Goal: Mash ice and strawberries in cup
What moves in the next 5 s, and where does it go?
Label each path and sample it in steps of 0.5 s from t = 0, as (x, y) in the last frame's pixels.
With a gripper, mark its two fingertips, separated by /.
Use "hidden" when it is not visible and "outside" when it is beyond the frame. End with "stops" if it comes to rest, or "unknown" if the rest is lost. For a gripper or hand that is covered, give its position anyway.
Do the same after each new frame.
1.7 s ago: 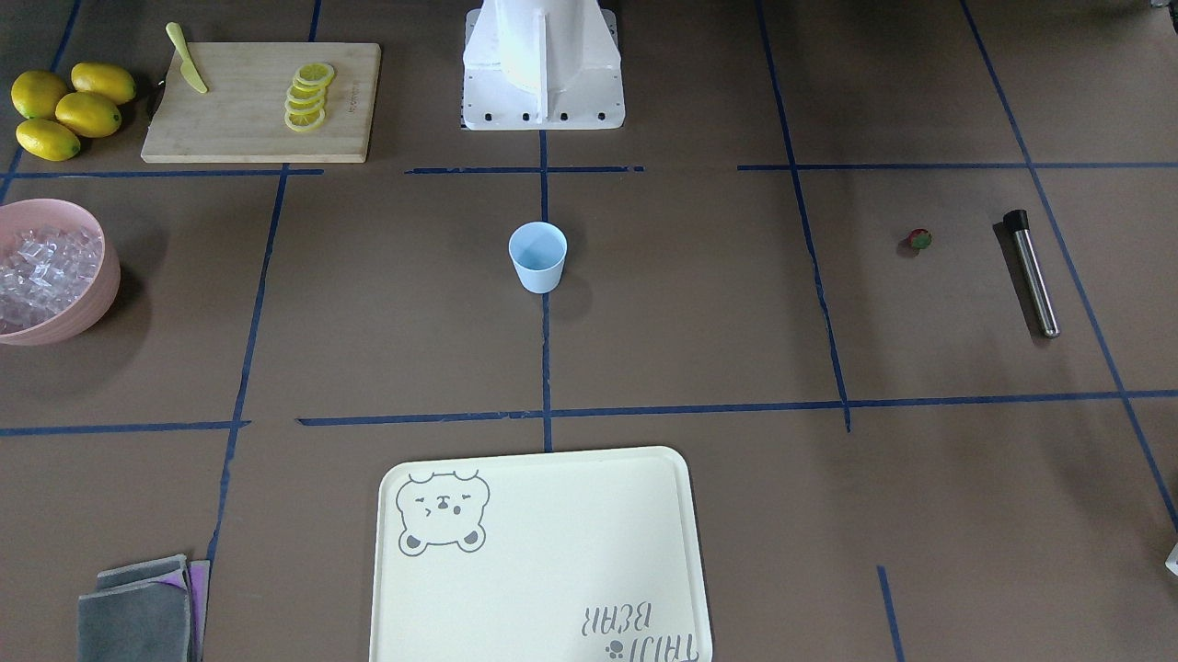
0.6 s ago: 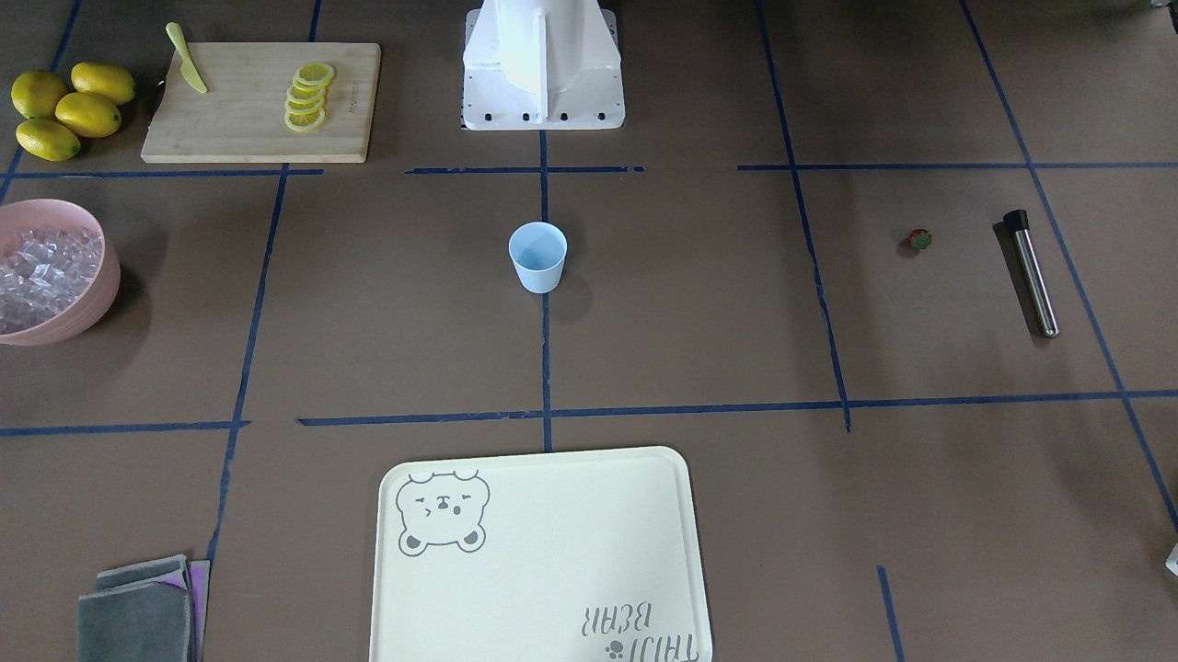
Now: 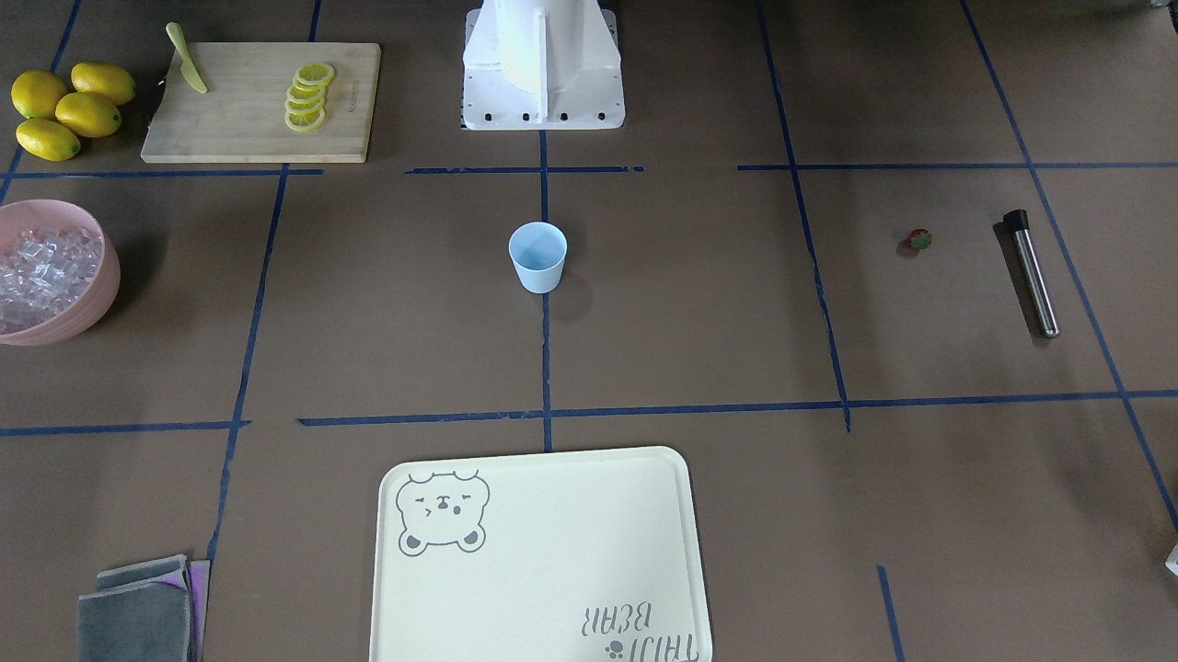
clear ice cube: (42, 278) (42, 278) (42, 278) (42, 278) (42, 278) (42, 278) (47, 277) (54, 275) (78, 273) (224, 268) (362, 260)
robot's right gripper: outside (56, 257)/outside (70, 275)/(4, 273) (75, 277)/(18, 276) (73, 279)/(22, 278) (72, 280)/(24, 278) (72, 279)/(31, 278) (63, 280)/(45, 279) (84, 274)/(67, 275) (178, 280)/(161, 282) (389, 257)/(372, 259)

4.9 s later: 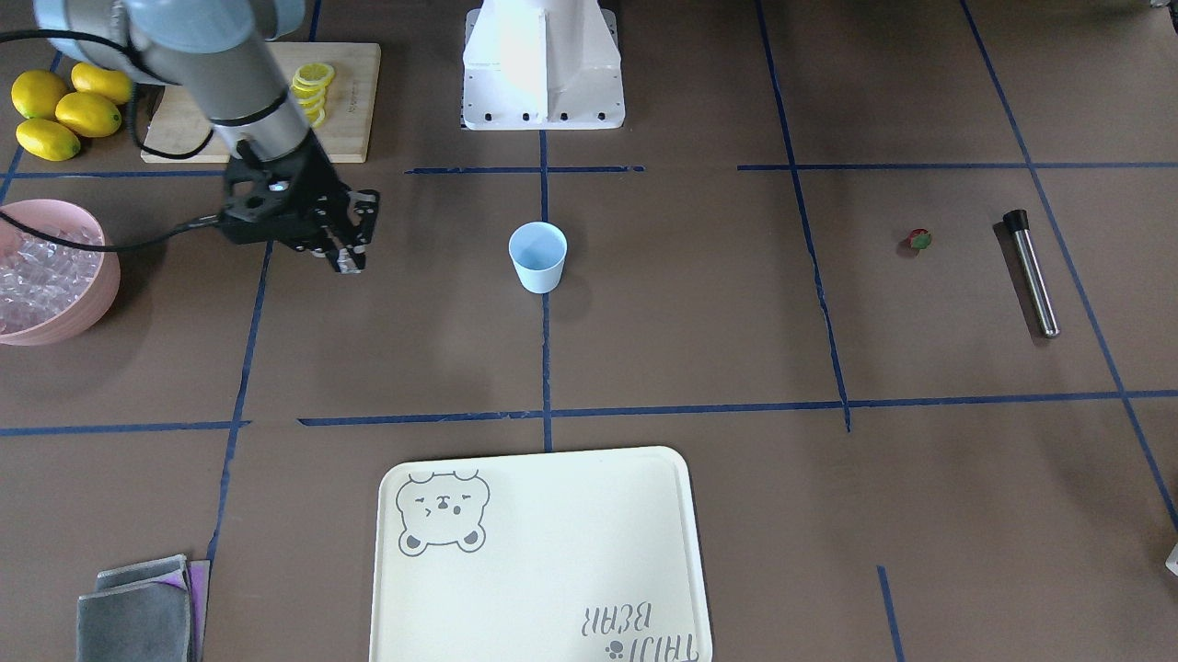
clear ice cube: (348, 263) (445, 245) (539, 228) hidden hidden hidden hidden hidden hidden hidden hidden
robot's right gripper: (363, 265)/(346, 267) (507, 229)/(490, 230) (548, 233)/(532, 233) (562, 237)/(515, 235) (545, 254)/(479, 250) (388, 286)/(313, 289) (162, 267)/(77, 279) (54, 246)/outside (38, 263)/outside (33, 271)/outside (32, 274)/outside

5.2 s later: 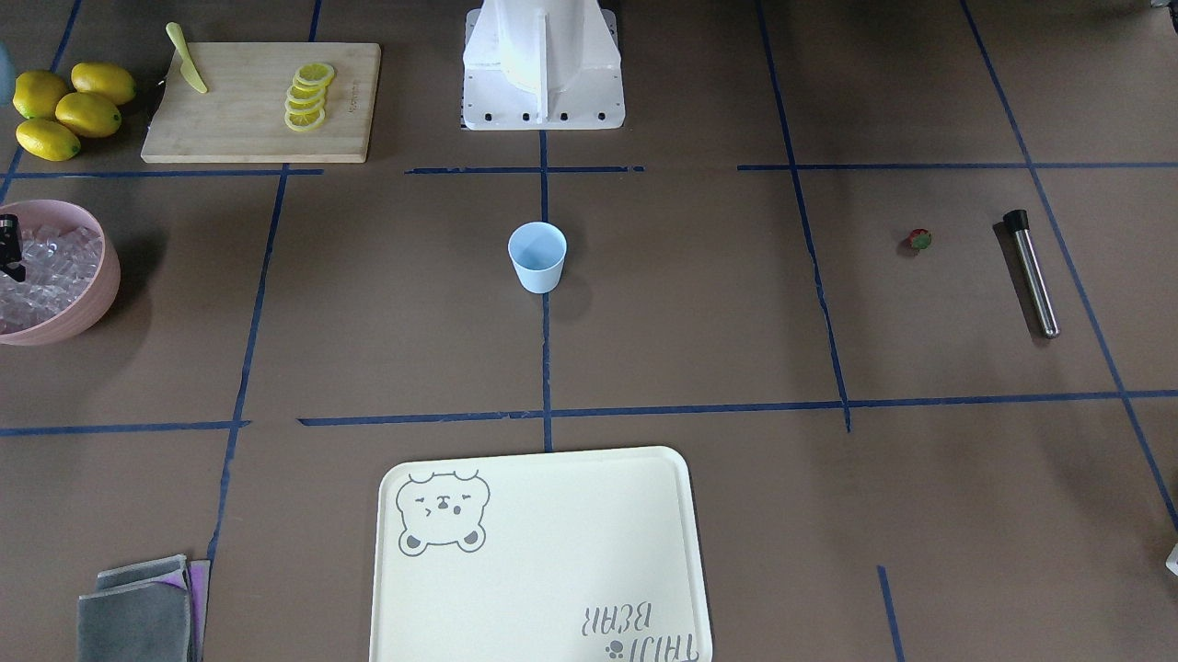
clear ice cube: (7, 289) (7, 289) (77, 293) (204, 283) (346, 268) (488, 253) (532, 244) hidden hidden hidden hidden
robot's right gripper: (29, 276)/outside (24, 285)/(4, 289) (73, 291)/(50, 296) (295, 273)/(274, 276) (455, 255)/(436, 256) (541, 247)/(523, 246) (548, 245)/(530, 244) (568, 234)/(511, 231) (573, 233)/(508, 230) (481, 251)/(411, 251) (242, 252)/(162, 262)

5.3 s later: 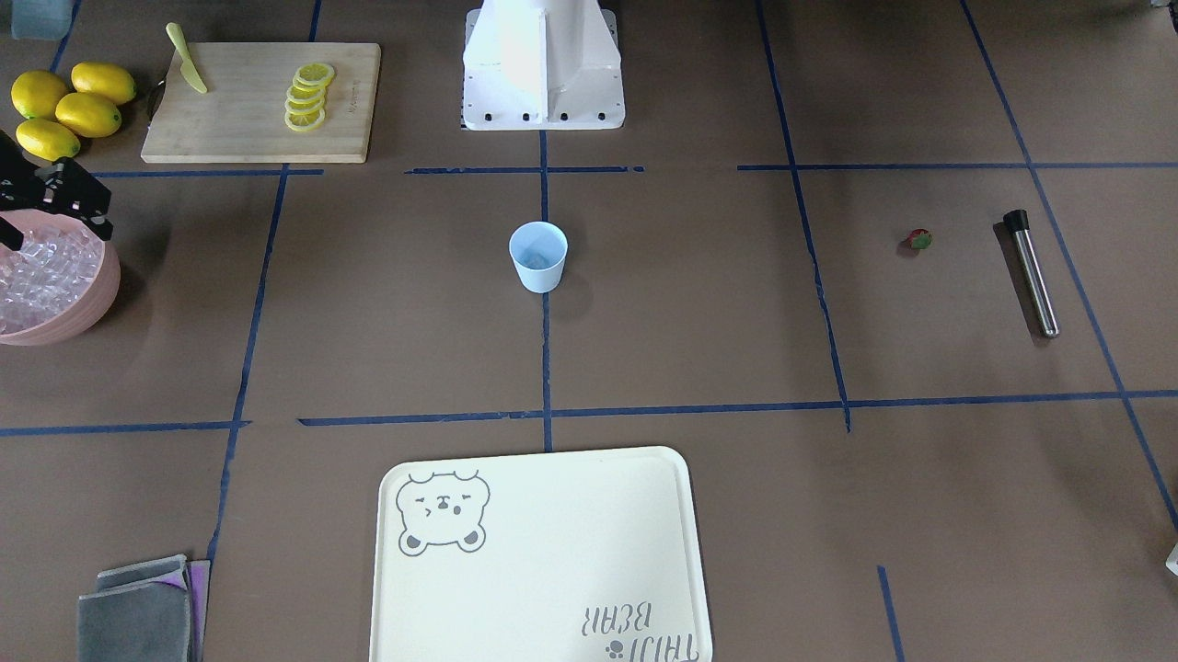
clear ice cube: (29, 254) (29, 254) (29, 254) (29, 254) (29, 254) (95, 256) (179, 260) (264, 263) (383, 247) (504, 231) hidden
robot's right gripper: (107, 236)/(25, 246) (63, 237)/outside (50, 258)/outside (61, 255)/(11, 255) (59, 250)/(14, 249) (55, 251)/(34, 252) (106, 256)/(85, 258) (270, 258)/(250, 263) (457, 230)/(436, 233) (546, 225)/(526, 225) (553, 221)/(530, 221)

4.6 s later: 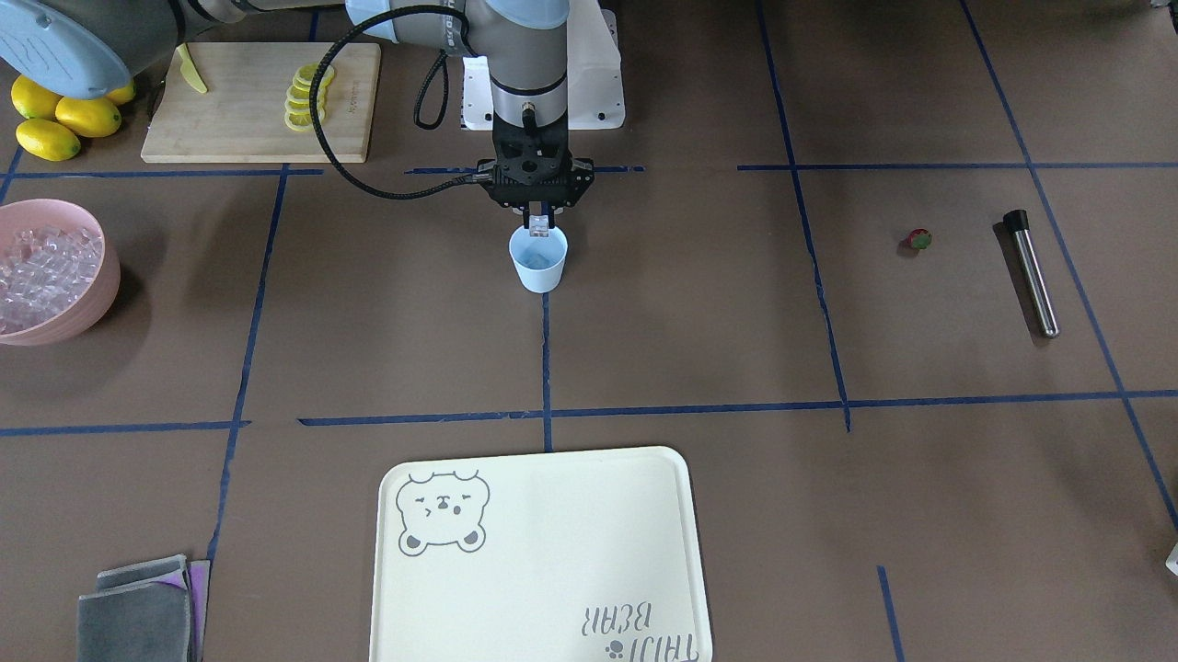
robot's left gripper: outside outside outside outside outside outside outside/(1145, 228) (1079, 254)/(1015, 234) (998, 246)/(938, 232) (963, 241)/(906, 230) (951, 239)/(894, 228)
robot's right gripper: (549, 223)/(530, 223) (557, 220)/(526, 221) (565, 228)/(496, 229) (408, 312)/(326, 317) (82, 348)/outside outside outside stops

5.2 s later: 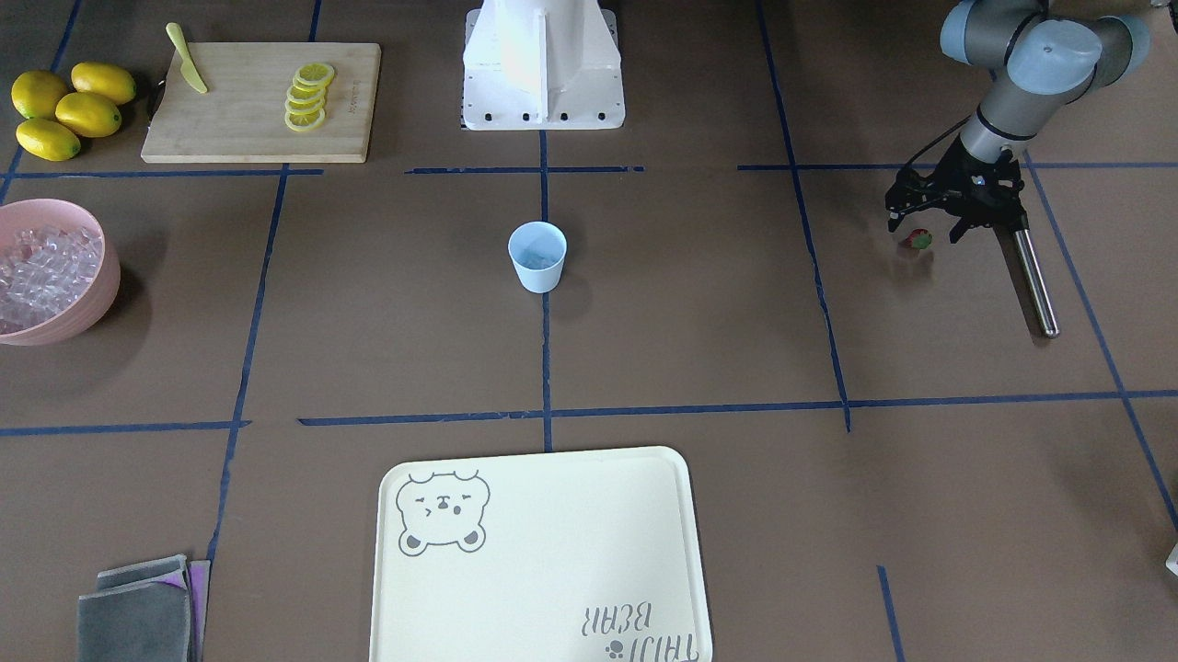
red strawberry: (918, 239) (917, 239) (899, 234) (863, 229) (752, 222) (641, 216) (538, 210) (529, 208) (530, 255) stops
robot's left gripper: (949, 239)/(893, 228) (939, 241)/(897, 233) (921, 240)/(902, 236) (881, 233)/(861, 229) (740, 212)/(718, 212) (619, 198)/(596, 200) (549, 206)/(526, 209) (543, 205)/(515, 208) (566, 196)/(500, 201) (708, 207)/(638, 202) (995, 233)/(917, 219)

